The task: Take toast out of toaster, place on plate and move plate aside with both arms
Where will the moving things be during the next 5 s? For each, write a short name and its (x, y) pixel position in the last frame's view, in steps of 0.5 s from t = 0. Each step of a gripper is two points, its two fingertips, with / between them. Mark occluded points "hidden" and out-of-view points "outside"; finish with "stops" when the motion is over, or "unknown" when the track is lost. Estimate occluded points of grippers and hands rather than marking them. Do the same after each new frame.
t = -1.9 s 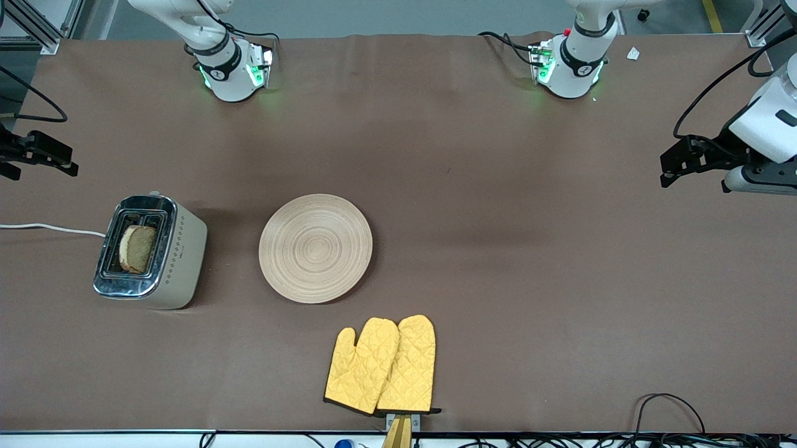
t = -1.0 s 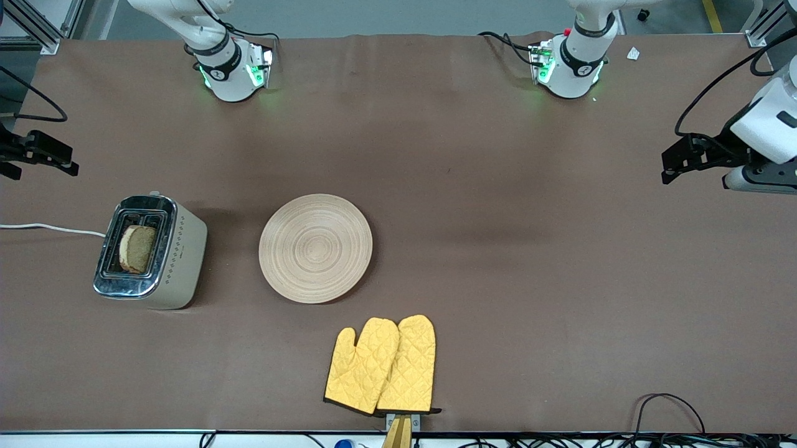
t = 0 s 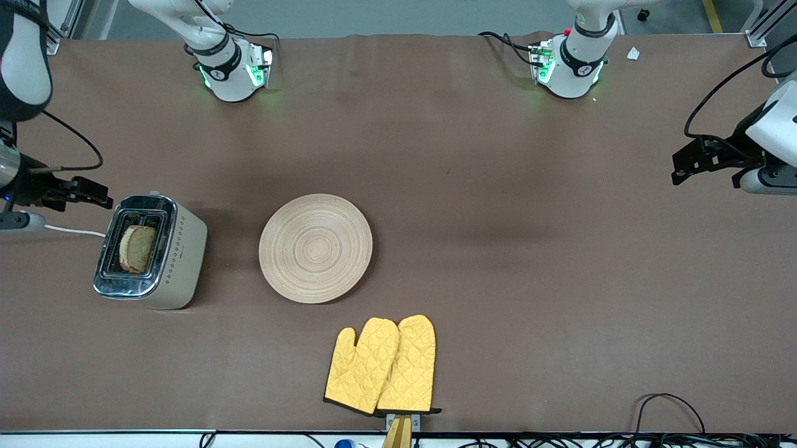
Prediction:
slice of toast: (139, 249) (139, 249) (139, 249) (139, 249) (130, 241) (117, 229) (103, 217) (189, 226) (269, 241) (313, 242) (316, 248)
robot's right gripper: (65, 207)/(109, 205) (85, 231)/(127, 229) (103, 249)/(142, 247) (104, 251)/(142, 250) (121, 251)/(132, 250) (113, 246)/(117, 246) (74, 215)/(79, 215) (162, 224)/(166, 224) (252, 241)/(255, 241) (300, 240)/(304, 240) (301, 246)/(304, 246)

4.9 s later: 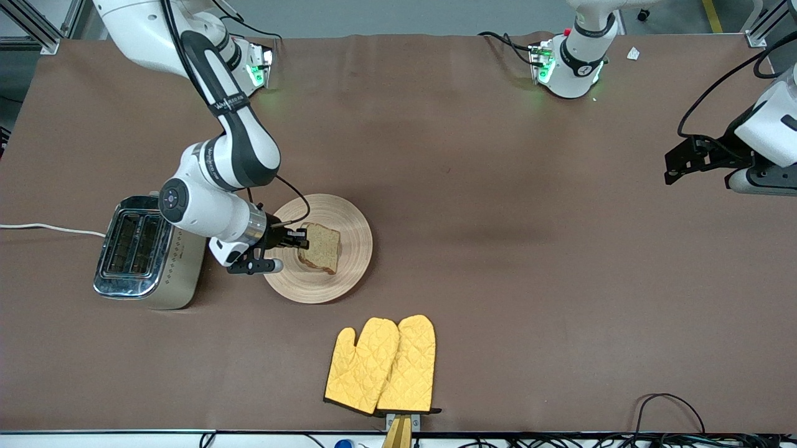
slice of toast: (319, 248) (303, 249) (290, 250) (289, 251) (289, 251) (289, 251) (289, 251) (289, 251) (287, 252) (295, 259) (344, 268)
round wooden plate: (315, 248) (315, 248) (315, 248) (315, 248) (315, 248) (315, 248) (315, 248) (315, 248) (314, 249) (322, 256) (373, 265)
robot's left gripper: (669, 180)/(724, 184) (640, 171)/(694, 178) (598, 170)/(643, 180) (548, 211)/(581, 215) (512, 240)/(536, 238) (427, 246)/(448, 243) (363, 236)/(385, 237) (349, 237)/(371, 239) (353, 241)/(361, 242) (357, 248)/(360, 249) (415, 266)/(418, 266)
robot's right gripper: (303, 246)/(306, 246) (274, 250)/(278, 249) (263, 251)/(271, 250) (246, 250)/(273, 247) (226, 247)/(254, 245) (132, 232)/(164, 231) (24, 171)/(66, 168) (3, 150)/(57, 145) (45, 152)/(98, 147) (22, 143)/(74, 142) (24, 143)/(76, 142)

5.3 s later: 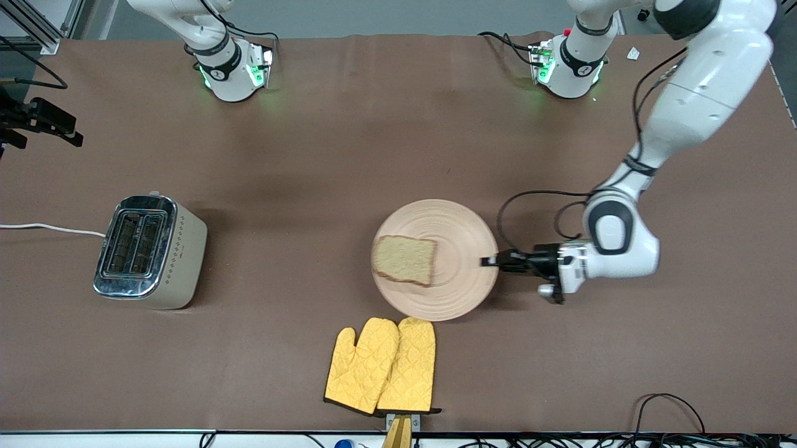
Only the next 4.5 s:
slice of toast: (405, 260) (493, 254) (531, 253) stops
round wooden plate: (435, 259) (524, 254) (561, 251) stops
robot's left gripper: (480, 263)/(481, 264) (573, 259)/(574, 260) (605, 254)/(605, 255) (609, 255)/(610, 259) (659, 253)/(672, 263) (663, 245)/(698, 259) (659, 199)/(712, 215) (668, 196)/(722, 211) (666, 184)/(723, 192) (666, 169)/(722, 174)

